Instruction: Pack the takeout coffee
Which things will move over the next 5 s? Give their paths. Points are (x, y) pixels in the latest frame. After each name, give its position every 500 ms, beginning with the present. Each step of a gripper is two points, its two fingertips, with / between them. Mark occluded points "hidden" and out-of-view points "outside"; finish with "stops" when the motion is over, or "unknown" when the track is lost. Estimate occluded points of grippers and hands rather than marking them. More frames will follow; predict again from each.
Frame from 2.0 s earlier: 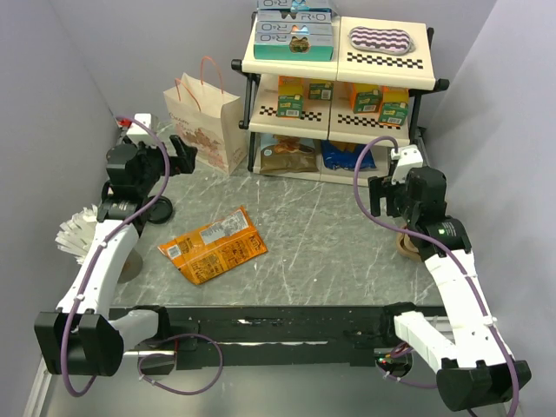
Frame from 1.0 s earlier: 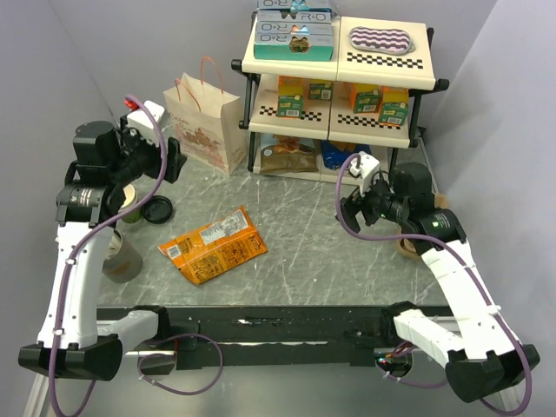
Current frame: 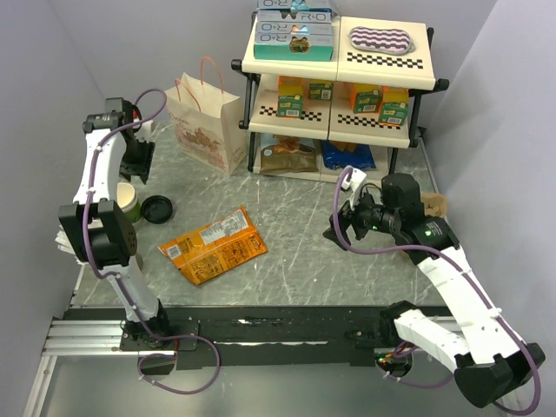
green paper cup (inner): (127, 203) (127, 203) (127, 203) (127, 204) (126, 204) (128, 204) (130, 203) (125, 200) (123, 195) (160, 178) (188, 172)
green paper cup (outer): (128, 206) (128, 206) (128, 206) (127, 206) (127, 206) (130, 206) (131, 206) (127, 203) (124, 198) (162, 180) (190, 173)
robot's left gripper: (131, 180)/(145, 182) (125, 190)/(135, 191) (131, 195)/(137, 195) (133, 197)/(135, 197) (130, 198)/(130, 198) (128, 197)/(128, 197) (131, 194)/(131, 194) (122, 191)/(122, 191) (123, 187)/(123, 187) (177, 154)/(177, 154) (193, 163)/(193, 163)
robot's right gripper: (323, 233)/(341, 209) (322, 232)/(339, 209) (321, 231)/(338, 209) (320, 230)/(337, 208) (320, 229)/(337, 207) (319, 229)/(336, 207) (319, 229)/(336, 207) (318, 229)/(335, 207) (313, 223)/(331, 203) (279, 177)/(299, 166) (233, 169)/(252, 168)

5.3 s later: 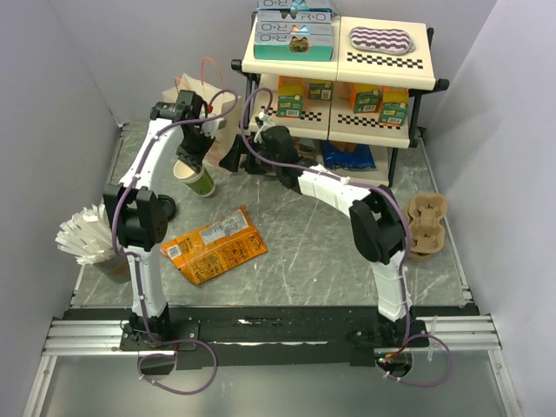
green paper cup (inner): (194, 178) (197, 185) (196, 185) (196, 185) (195, 187) (192, 185) (191, 186) (192, 193) (188, 195) (193, 193) (192, 190)
green paper cup (outer): (196, 180) (200, 187) (199, 187) (198, 188) (198, 189) (194, 189) (194, 190) (195, 196) (191, 198) (195, 195) (195, 193)
robot's right gripper: (220, 164)/(240, 165) (210, 166)/(230, 171) (204, 176)/(222, 182) (204, 176)/(221, 184) (204, 172)/(221, 180) (204, 173)/(221, 181) (205, 171)/(223, 180) (209, 178)/(228, 185) (204, 173)/(221, 180) (196, 173)/(214, 179) (196, 176)/(214, 184)

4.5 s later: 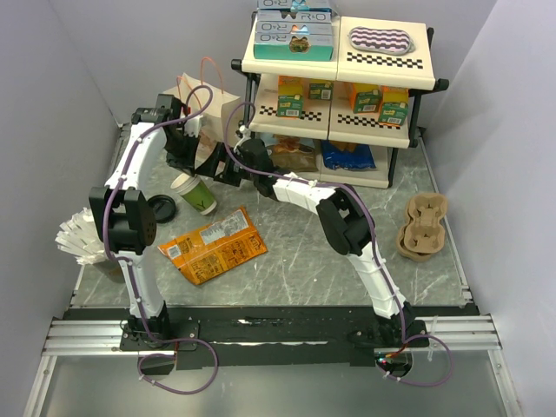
green paper cup (inner): (193, 193) (192, 190) (192, 188) (190, 185) (185, 181) (185, 179) (188, 174) (205, 180) (238, 201) (284, 221) (303, 224)
robot's left gripper: (194, 175)/(194, 175) (195, 173)/(195, 173) (195, 171)/(195, 171) (194, 170)/(194, 170) (194, 167)/(194, 167) (193, 164)/(193, 164) (198, 167)/(198, 167) (193, 152)/(193, 152) (238, 192)/(238, 192) (300, 227)/(300, 227) (312, 221)/(312, 221)
robot's right gripper: (196, 172)/(213, 179) (196, 177)/(215, 185) (198, 177)/(216, 186) (195, 174)/(212, 183) (197, 178)/(215, 187) (200, 181)/(217, 185) (207, 179)/(224, 178) (218, 171)/(234, 165) (298, 176)/(320, 165) (346, 203)/(375, 197) (364, 207)/(395, 204)

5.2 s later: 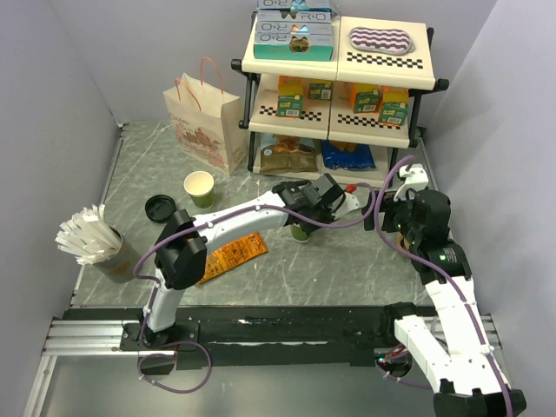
robot's left gripper: (312, 226)/(312, 226) (312, 225)/(316, 235) (209, 138)/(221, 145) (157, 198)/(165, 199) (167, 203)/(175, 204) (170, 201)/(177, 203) (176, 205)/(180, 206) (173, 206)/(177, 207) (173, 206)/(177, 207) (172, 209)/(176, 210) (173, 211)/(174, 211)
robot's right gripper: (364, 209)/(394, 205) (363, 209)/(393, 205) (352, 206)/(380, 199) (338, 197)/(363, 188) stops

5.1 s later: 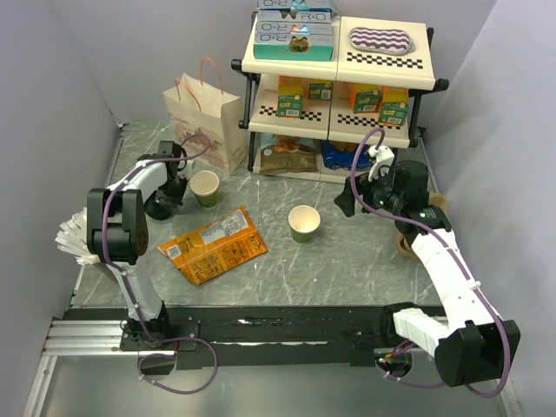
black cup lid: (159, 205) (160, 206) (160, 206) (160, 206) (160, 206) (160, 206) (159, 206) (158, 206) (155, 205) (153, 200) (156, 189)
robot's left gripper: (173, 211)/(173, 211) (169, 204)/(169, 204) (166, 200)/(173, 202) (172, 207)/(176, 208) (172, 209)/(175, 210) (171, 210)/(173, 210) (170, 210)/(172, 210) (169, 211)/(171, 212) (169, 213)/(169, 213) (156, 196)/(156, 196) (152, 182)/(152, 182)

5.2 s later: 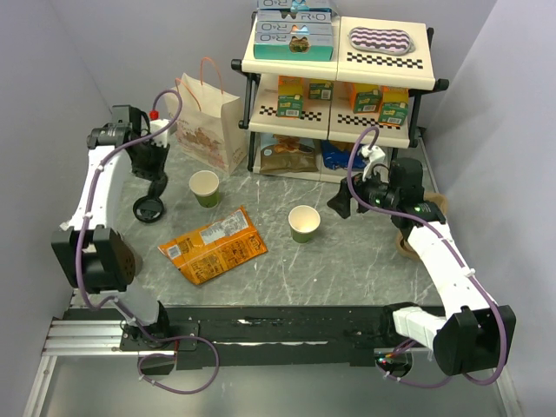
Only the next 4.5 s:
black cup lid: (157, 185) (229, 195) (300, 203) (303, 210) (305, 218) (305, 219) (304, 219) (303, 220) (301, 214) (303, 203)
robot's left gripper: (164, 181)/(164, 181) (225, 183)/(225, 183) (296, 199)/(296, 199) (309, 200)/(309, 200) (297, 190)/(299, 191) (250, 167)/(258, 172) (244, 169)/(254, 175) (243, 169)/(252, 174) (243, 171)/(252, 176) (244, 186)/(253, 197)
robot's right gripper: (328, 202)/(349, 190) (321, 212)/(336, 193) (325, 213)/(341, 196) (331, 220)/(348, 203) (326, 236)/(336, 210) (316, 237)/(314, 216) (315, 239)/(310, 225) (313, 237)/(310, 230) (309, 228)/(309, 228) (299, 206)/(299, 206)

